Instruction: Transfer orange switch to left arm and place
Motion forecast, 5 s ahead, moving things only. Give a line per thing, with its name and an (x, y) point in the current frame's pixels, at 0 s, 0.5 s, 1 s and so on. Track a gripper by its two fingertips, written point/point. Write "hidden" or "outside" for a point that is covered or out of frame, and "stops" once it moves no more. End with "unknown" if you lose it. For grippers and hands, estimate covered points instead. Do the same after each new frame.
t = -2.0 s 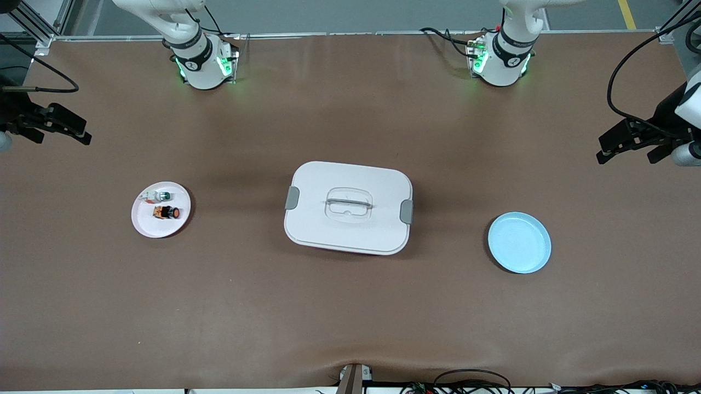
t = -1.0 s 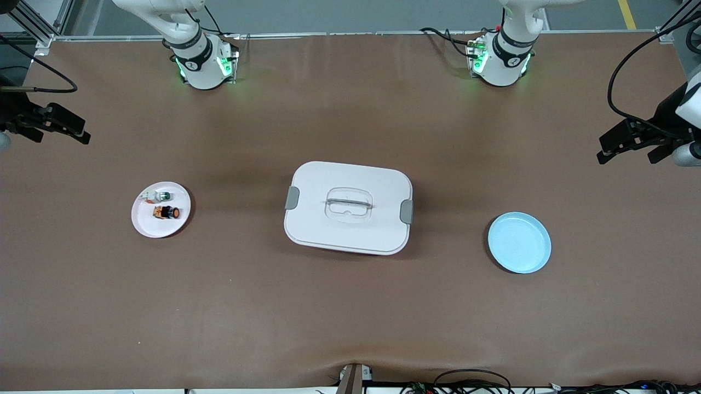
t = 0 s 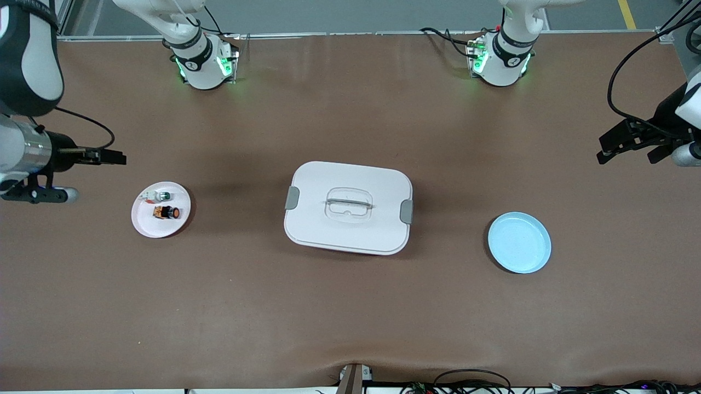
robot's right gripper: (87, 158)/(123, 160) (92, 167)/(127, 170) (105, 185)/(137, 188) (119, 196)/(148, 199) (123, 205)/(153, 206) (137, 209)/(165, 209) (144, 211)/(171, 212) (150, 214)/(176, 214) stops

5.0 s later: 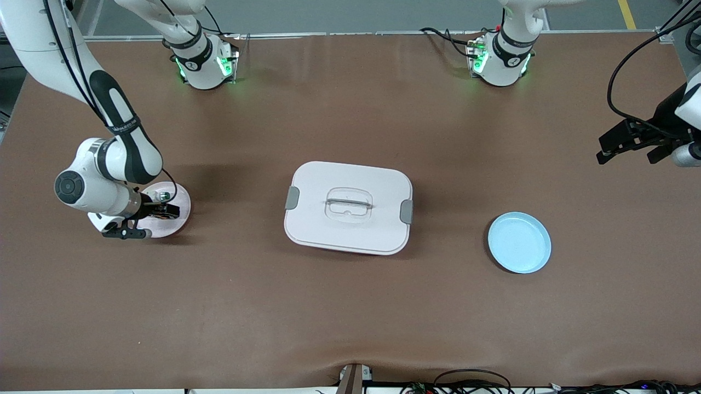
orange and black switch: (166, 212) (166, 212) (172, 208) (190, 205) (230, 202) (275, 193) (307, 187) (346, 189) (382, 194) (403, 190) (417, 184)
robot's left gripper: (601, 160)/(647, 160) (600, 160)/(647, 160) (599, 160)/(645, 160) (599, 160)/(645, 160) (589, 155)/(635, 157) (565, 144)/(607, 150) (537, 133)/(574, 145) (508, 141)/(538, 155) (453, 167)/(480, 180) (432, 180)/(458, 196) (425, 187)/(451, 205)
robot's right gripper: (149, 213)/(175, 214) (154, 212)/(174, 213) (160, 207)/(178, 209) (179, 201)/(195, 208) (223, 194)/(238, 207) (273, 182)/(287, 200) (305, 177)/(317, 198) (346, 179)/(355, 203) (383, 188)/(388, 213) (407, 181)/(410, 209) (421, 175)/(422, 202)

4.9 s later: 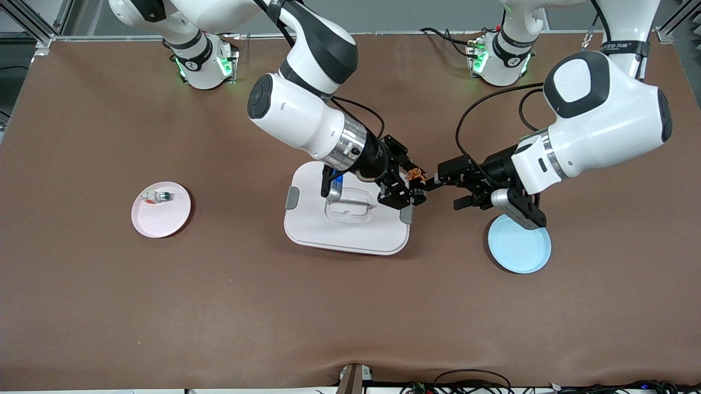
orange and black switch: (416, 183) (418, 190) (419, 197) (419, 200) (419, 203) (419, 204) (419, 209) (421, 213) (441, 207) (476, 194) (526, 178)
robot's left gripper: (428, 187)/(453, 204) (421, 185)/(447, 204) (418, 184)/(444, 202) (417, 184)/(441, 202) (417, 190)/(427, 197) (418, 191)/(427, 197) (417, 191)/(426, 197) (416, 196)/(425, 202) (430, 198)/(439, 204) (460, 184)/(469, 191) (523, 155)/(532, 162)
robot's right gripper: (419, 174)/(420, 202) (421, 181)/(422, 209) (423, 189)/(423, 217) (423, 192)/(422, 220) (425, 191)/(424, 219) (425, 192)/(424, 220) (426, 191)/(424, 220) (425, 184)/(423, 222) (377, 193)/(386, 229) (310, 186)/(334, 211) (242, 178)/(275, 194)

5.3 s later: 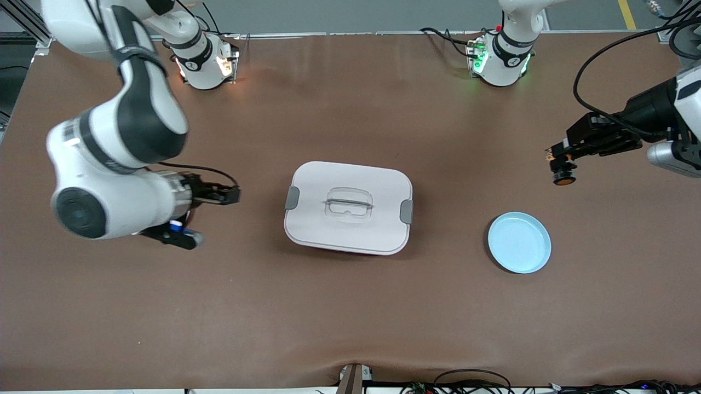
orange and black switch: (561, 169) (574, 163) (581, 163) (586, 168) (578, 181) (568, 196) (557, 209) (547, 221) (537, 229) (529, 234) (524, 238)
robot's left gripper: (554, 153)/(565, 156) (564, 154)/(572, 148) (573, 162)/(577, 150) (584, 172)/(586, 158) (580, 188)/(579, 174) (569, 201)/(568, 188) (555, 212)/(554, 201) (543, 226)/(543, 215) (526, 238)/(525, 228) (518, 242)/(517, 231) (519, 243)/(518, 233)
robot's right gripper: (199, 178)/(235, 188) (142, 174)/(180, 175) (121, 161)/(160, 164) (113, 154)/(153, 158) (115, 166)/(153, 162) (115, 167)/(153, 162) (114, 169)/(151, 163) (89, 163)/(127, 158) (89, 160)/(129, 157) (82, 158)/(123, 158) (79, 153)/(121, 156)

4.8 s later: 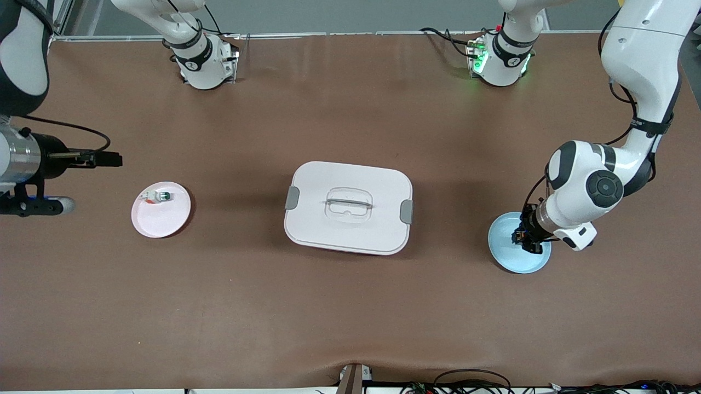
robot's left gripper: (519, 243)/(518, 232) (518, 244)/(518, 234) (517, 244)/(517, 234) (518, 243)/(517, 233) (518, 244)/(517, 234) (521, 252)/(519, 227) (525, 258)/(522, 229) (530, 259)/(527, 230) (532, 254)/(533, 226) (516, 242)/(530, 220) (507, 235)/(532, 224)
robot's right gripper: (78, 159)/(120, 160) (83, 145)/(125, 148) (80, 147)/(121, 151) (78, 136)/(120, 140) (74, 132)/(116, 135) (74, 131)/(116, 135) (70, 133)/(113, 135) (68, 139)/(112, 137) (66, 138)/(110, 137) (62, 133)/(106, 132) (61, 134)/(105, 131)

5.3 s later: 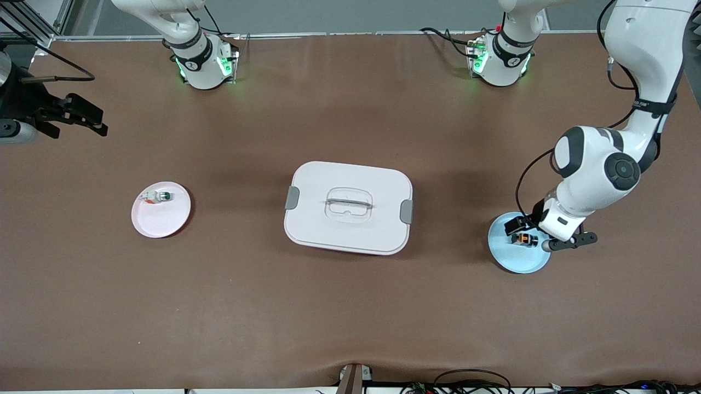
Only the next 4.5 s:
robot's left gripper: (508, 233)/(536, 228) (530, 226)/(561, 222) (555, 214)/(589, 208) (569, 202)/(606, 196) (585, 191)/(624, 185) (580, 190)/(620, 185) (576, 191)/(615, 185) (577, 191)/(617, 185) (591, 180)/(632, 174) (604, 163)/(649, 157)

